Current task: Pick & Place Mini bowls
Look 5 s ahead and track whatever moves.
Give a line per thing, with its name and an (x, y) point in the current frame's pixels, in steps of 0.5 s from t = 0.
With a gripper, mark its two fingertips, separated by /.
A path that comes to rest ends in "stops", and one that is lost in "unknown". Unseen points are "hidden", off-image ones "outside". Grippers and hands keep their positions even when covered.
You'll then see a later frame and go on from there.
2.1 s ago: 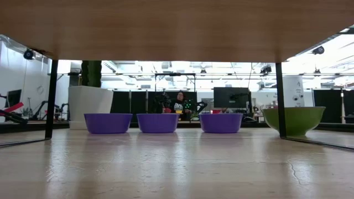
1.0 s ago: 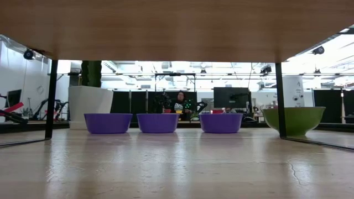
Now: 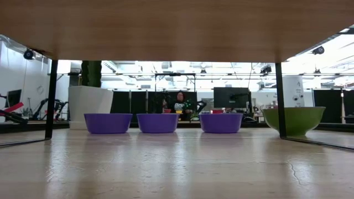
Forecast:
right gripper: outside outside outside outside outside outside outside (324, 55)/(338, 60) (317, 78)/(331, 82) (313, 102)/(325, 105) (309, 117)/(318, 121)

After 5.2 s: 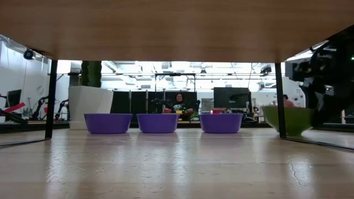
green ceramic bowl: (291, 120) (301, 103) (296, 67) hidden hidden hidden hidden hidden hidden hidden hidden
right gripper: (308, 121)/(314, 126) (305, 104)/(308, 108) (300, 66)/(302, 70) outside outside outside outside outside outside outside outside

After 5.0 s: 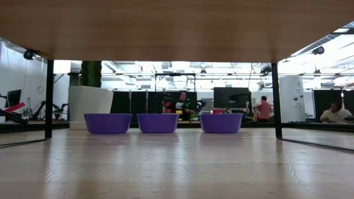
purple mini bowl: (108, 123) (108, 123) (108, 123) (108, 123) (108, 123) (108, 123) (110, 123) (111, 123) (113, 123) (113, 110) (117, 91)
left gripper: outside outside outside outside outside (117, 92)/(119, 91) (116, 100)/(119, 99) (116, 111)/(118, 110) (116, 122)/(118, 121) (117, 106)/(119, 106) (121, 87)/(122, 87)

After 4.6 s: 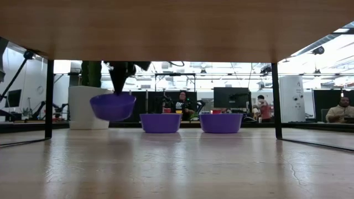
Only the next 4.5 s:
purple mini bowl: (113, 107) (118, 87) hidden hidden hidden hidden hidden hidden hidden hidden
left gripper: (117, 102)/(119, 102) (122, 84)/(123, 84) outside outside outside outside outside outside outside outside

